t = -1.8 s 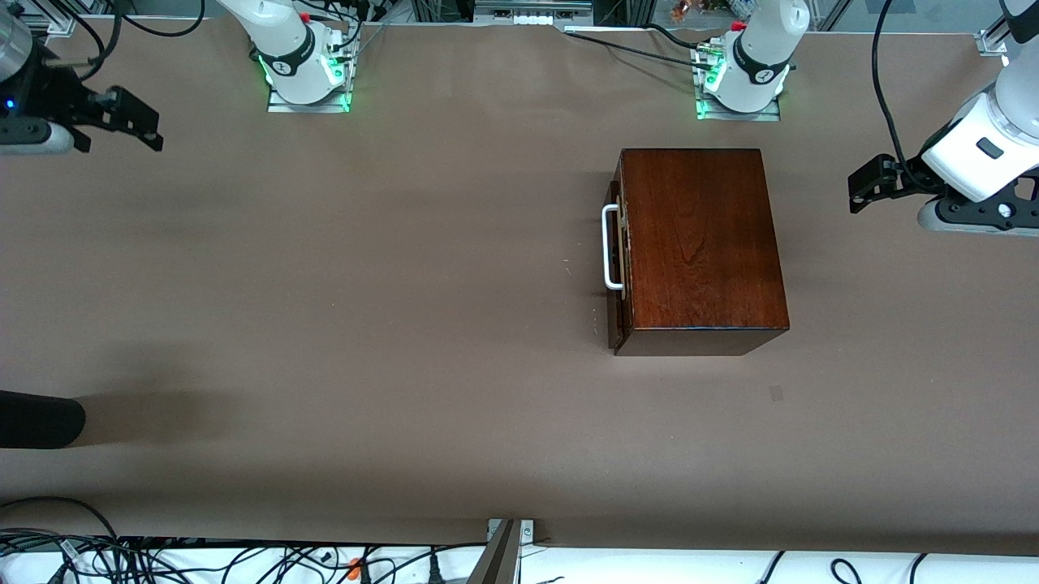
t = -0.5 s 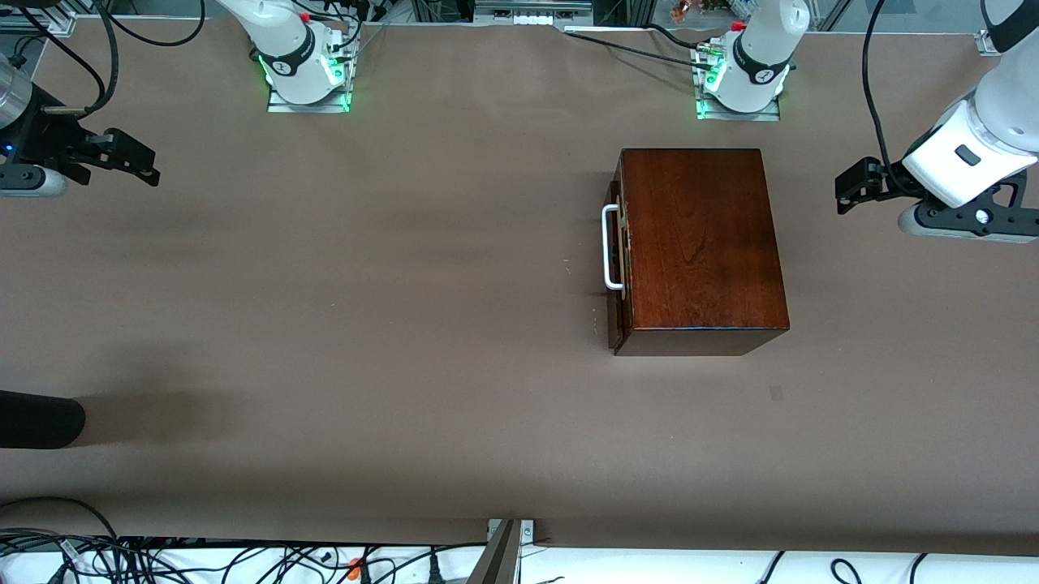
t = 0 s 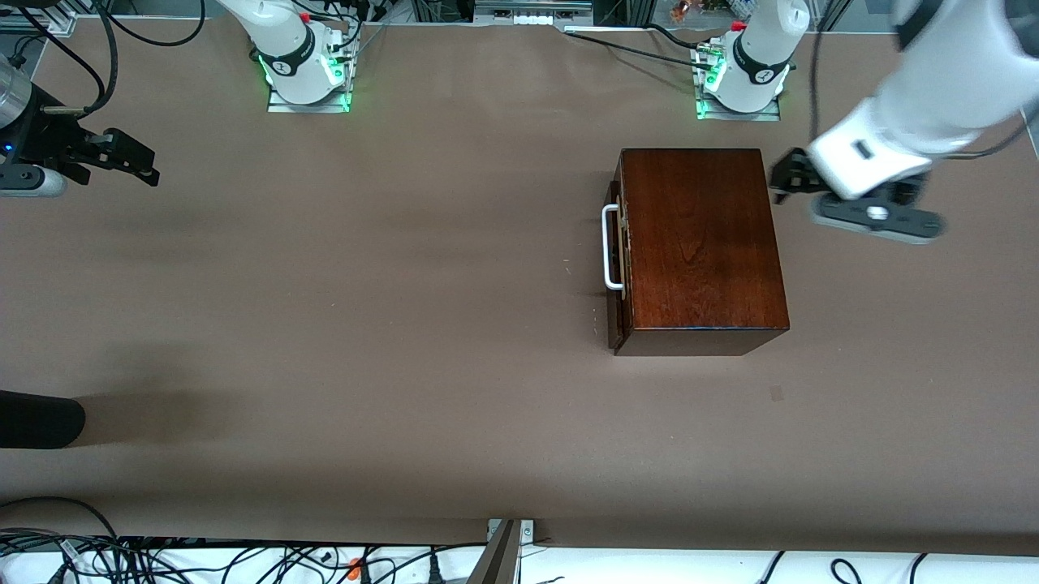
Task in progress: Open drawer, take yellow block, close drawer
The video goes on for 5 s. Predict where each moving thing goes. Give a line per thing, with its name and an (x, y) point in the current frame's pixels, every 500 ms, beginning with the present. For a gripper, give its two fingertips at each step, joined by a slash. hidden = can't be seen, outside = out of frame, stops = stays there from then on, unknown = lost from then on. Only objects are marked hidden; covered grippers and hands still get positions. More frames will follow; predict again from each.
wooden drawer with white handle: (687, 250) (687, 250) (687, 250) (687, 250) (687, 250) (683, 250) (678, 250) (670, 250) (660, 250) (650, 250) (644, 250)
robot's left gripper: (777, 197)/(843, 211) (632, 218)/(688, 234) (557, 230)/(605, 242) (559, 243)/(606, 247) (570, 253)/(615, 256) (567, 253)/(610, 255) (560, 253)/(603, 252) (545, 255)/(588, 253) (537, 256)/(581, 254) (526, 255)/(571, 253) (522, 256)/(566, 253)

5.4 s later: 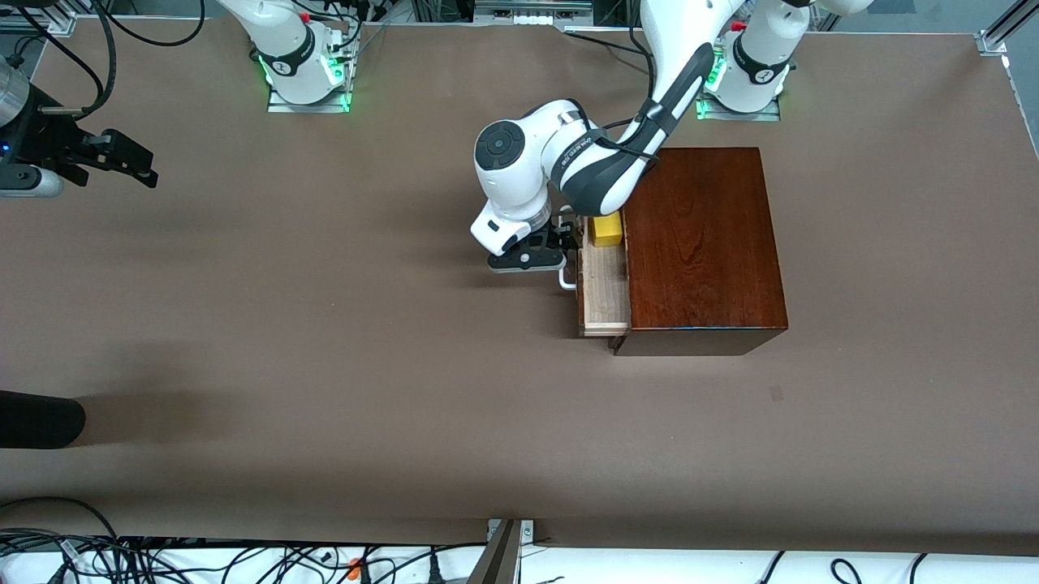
wooden drawer with white handle: (641, 250) (635, 250) (623, 250) (615, 250) stops
yellow block: (606, 230) (599, 230) (589, 230) (581, 230) stops
robot's left gripper: (518, 256)/(563, 253) (510, 256)/(555, 253) (497, 255)/(541, 253) (484, 254)/(530, 253) (496, 242)/(543, 239) (561, 223)/(616, 222) (677, 209)/(740, 217) (785, 186)/(854, 205) (835, 193)/(902, 212) (832, 198)/(897, 212) (824, 198)/(888, 211)
robot's right gripper: (88, 180)/(152, 182) (86, 180)/(150, 182) (80, 179)/(144, 182) (75, 179)/(139, 182) (74, 179)/(138, 182) (72, 179)/(136, 182) (109, 171)/(164, 187) (239, 138)/(283, 172) (239, 138)/(283, 172) (282, 123)/(320, 162) (284, 125)/(322, 165)

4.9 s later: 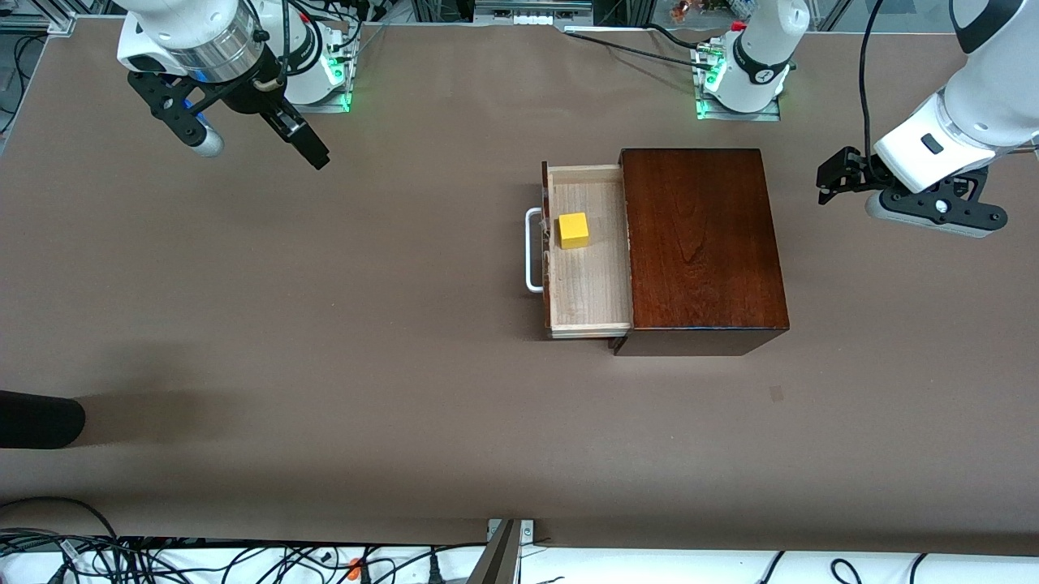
robot's right gripper: (283, 124)/(321, 163) (286, 126)/(323, 166) (286, 126)/(323, 166) (304, 134)/(332, 179) (307, 136)/(334, 181) (307, 136)/(334, 181) (316, 138)/(339, 185) (403, 142)/(420, 191) (435, 157)/(450, 207) (447, 150)/(461, 200) (534, 134)/(544, 180)

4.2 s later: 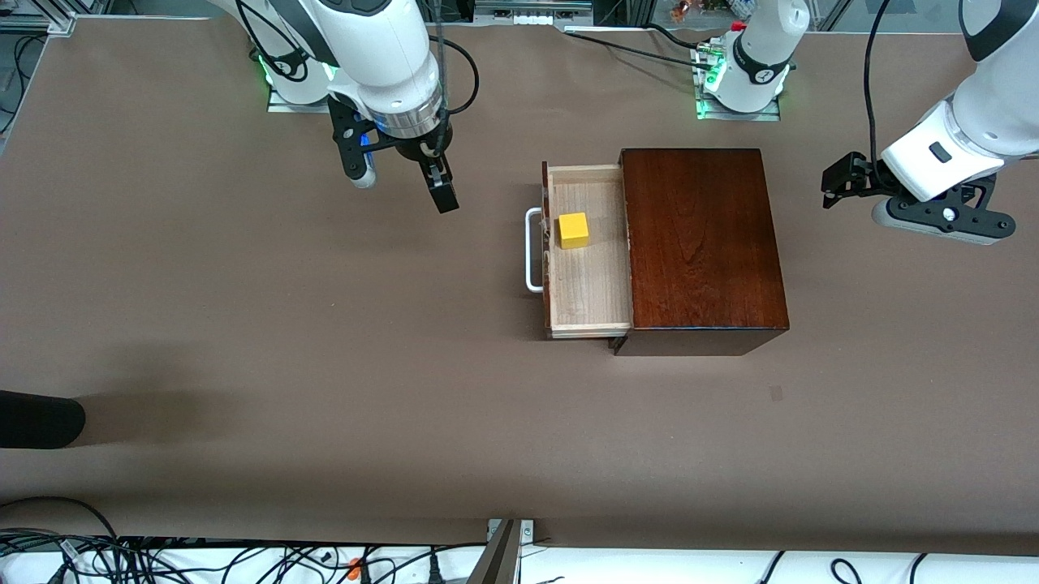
yellow block: (573, 230) (573, 230) (573, 230) (573, 230) (573, 230) (573, 230) (573, 230) (557, 200) (461, 199) (356, 204) (342, 223)
robot's left gripper: (828, 202)/(894, 214) (829, 202)/(894, 215) (830, 202)/(895, 215) (832, 203)/(897, 215) (832, 203)/(897, 215) (833, 203)/(898, 215) (833, 203)/(898, 215) (833, 202)/(898, 215) (815, 198)/(874, 225) (709, 185)/(754, 224) (601, 194)/(625, 246)
robot's right gripper: (435, 156)/(450, 206) (495, 132)/(507, 181) (554, 150)/(563, 195) (565, 190)/(572, 232) (565, 203)/(573, 245) (566, 213)/(574, 253) (569, 225)/(574, 248) (567, 191)/(573, 218) (453, 189)/(472, 216) (323, 198)/(352, 213) (325, 226)/(351, 229)

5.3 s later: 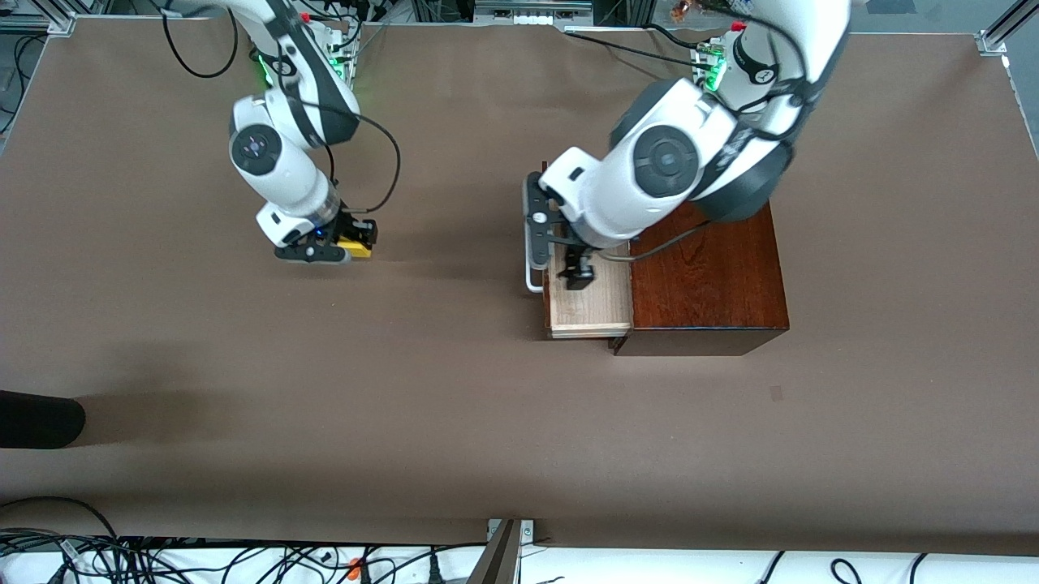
wooden drawer with white handle: (609, 250) (609, 250) (609, 250) (609, 250) (619, 250) (657, 250) (687, 250) stops
robot's left gripper: (559, 222)/(563, 274) (519, 219)/(510, 266) (510, 221)/(499, 265) (518, 228)/(506, 270) (528, 228)/(518, 270) (565, 235)/(557, 280) (596, 243)/(591, 289) (607, 244)/(601, 290) (613, 244)/(608, 290) (619, 244)/(613, 290) (593, 214)/(603, 263)
robot's right gripper: (343, 246)/(368, 247) (362, 254)/(385, 254) (356, 255)/(388, 254) (307, 261)/(350, 262) (209, 245)/(260, 244) (136, 211)/(194, 211) (91, 196)/(155, 199) (83, 196)/(147, 199) (82, 194)/(147, 196) (64, 181)/(132, 184) (73, 187)/(139, 189)

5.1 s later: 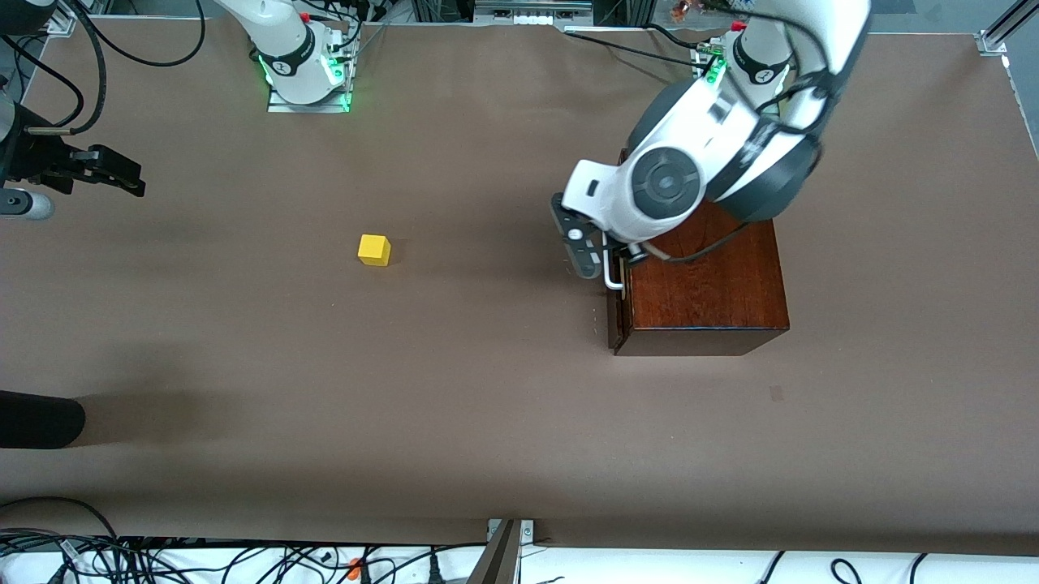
robot's left gripper: (600, 202)/(620, 250) (703, 209)/(745, 252) (764, 219)/(824, 251) (809, 246)/(875, 264) (807, 223)/(872, 228) (839, 245)/(904, 245) (827, 238)/(892, 240) stops

